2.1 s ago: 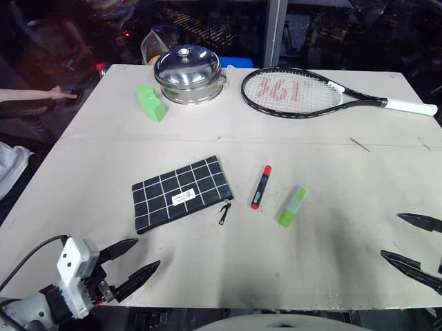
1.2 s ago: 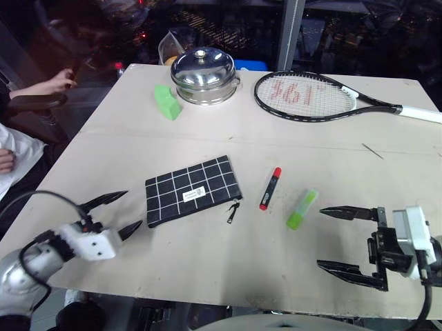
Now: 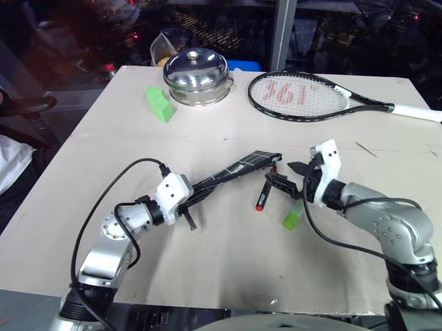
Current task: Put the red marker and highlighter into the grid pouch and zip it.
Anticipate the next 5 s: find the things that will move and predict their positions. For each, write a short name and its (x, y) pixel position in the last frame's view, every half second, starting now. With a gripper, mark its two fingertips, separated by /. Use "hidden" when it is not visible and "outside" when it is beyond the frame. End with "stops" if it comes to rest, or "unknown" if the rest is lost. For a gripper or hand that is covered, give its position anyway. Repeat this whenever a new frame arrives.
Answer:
black grid pouch: (237, 170) (234, 168) (243, 168) (260, 162) (264, 156) (259, 154) (253, 157) (241, 153) (226, 148) (225, 149) (226, 152)
red and black marker: (267, 189) (263, 190) (263, 190) (263, 190) (263, 189) (263, 189) (263, 189) (263, 189) (261, 188) (268, 192) (277, 188)
left gripper: (214, 185)/(215, 188) (217, 184)/(218, 187) (222, 179)/(223, 182) (238, 169)/(240, 172) (241, 166)/(243, 169) (233, 167)/(235, 170) (233, 165)/(235, 168) (222, 162)/(223, 165) (206, 160)/(208, 163) (206, 162)/(208, 165) (206, 164)/(208, 167)
right gripper: (287, 163)/(265, 175) (268, 161)/(265, 163) (264, 165)/(261, 168) (247, 169)/(244, 172) (251, 158)/(249, 162) (266, 145)/(264, 149) (252, 152)/(249, 158) (266, 153)/(254, 171) (281, 167)/(258, 179) (273, 178)/(257, 187) (270, 180)/(264, 186)

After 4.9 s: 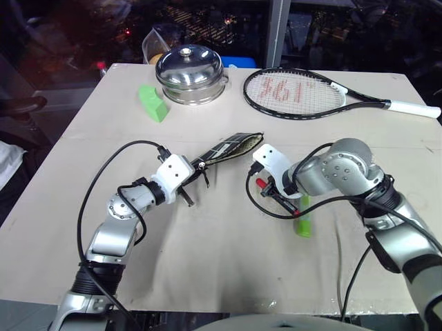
black grid pouch: (225, 152) (230, 154) (247, 156) (247, 156) (255, 151) (261, 161) (262, 170) (264, 164) (257, 145) (267, 154) (268, 164)
red and black marker: (278, 197) (276, 152) (262, 158) (265, 165) (266, 164) (260, 176) (260, 169) (276, 162) (262, 146) (268, 154) (272, 163)
green highlighter: (304, 213) (307, 211) (308, 212) (308, 211) (307, 210) (307, 210) (309, 210) (309, 210) (307, 210) (311, 210) (320, 163)
left gripper: (205, 164)/(207, 167) (210, 163)/(212, 166) (230, 169)/(231, 172) (237, 168)/(238, 171) (238, 162)/(239, 165) (237, 167)/(239, 170) (237, 175)/(238, 178) (238, 172)/(240, 175) (242, 159)/(243, 162) (247, 167)/(249, 170) (249, 173)/(250, 176)
right gripper: (271, 188)/(264, 194) (266, 149)/(264, 153) (252, 158)/(251, 163) (253, 164)/(255, 169) (253, 165)/(255, 170) (248, 176)/(250, 184) (248, 168)/(249, 177) (268, 158)/(269, 172) (318, 186)/(294, 190) (314, 206)/(307, 212) (323, 163)/(320, 172)

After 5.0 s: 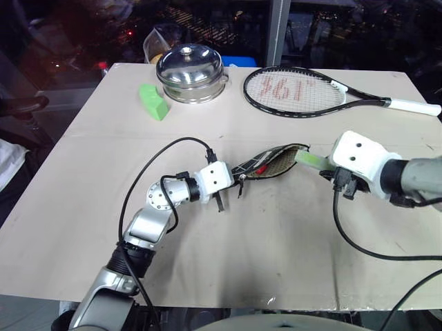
black grid pouch: (268, 164) (274, 169) (278, 162) (280, 161) (278, 157) (279, 156) (278, 155) (275, 152) (271, 150) (269, 156) (265, 169)
red and black marker: (272, 163) (282, 172) (280, 163) (282, 161) hidden (280, 157) (281, 157) hidden hidden hidden hidden
green highlighter: (320, 163) (283, 166) (285, 163) (286, 162) (284, 155) (284, 156) (286, 158) hidden hidden hidden hidden
left gripper: (249, 173)/(250, 176) (253, 174)/(255, 177) (250, 168)/(251, 171) (251, 165)/(253, 168) (253, 166)/(254, 169) (252, 163)/(253, 166) (252, 162)/(254, 164) (253, 160)/(255, 163) (254, 159)/(256, 162) (246, 160)/(251, 171) (237, 165)/(245, 187)
right gripper: (323, 163)/(320, 172) (280, 164)/(280, 171) (291, 157)/(284, 182) (256, 169)/(241, 182) (253, 161)/(249, 165) (275, 168)/(273, 170) (278, 168)/(265, 177) (270, 158)/(263, 164) (263, 148)/(260, 150) (300, 162)/(288, 172) (338, 182)/(314, 201)

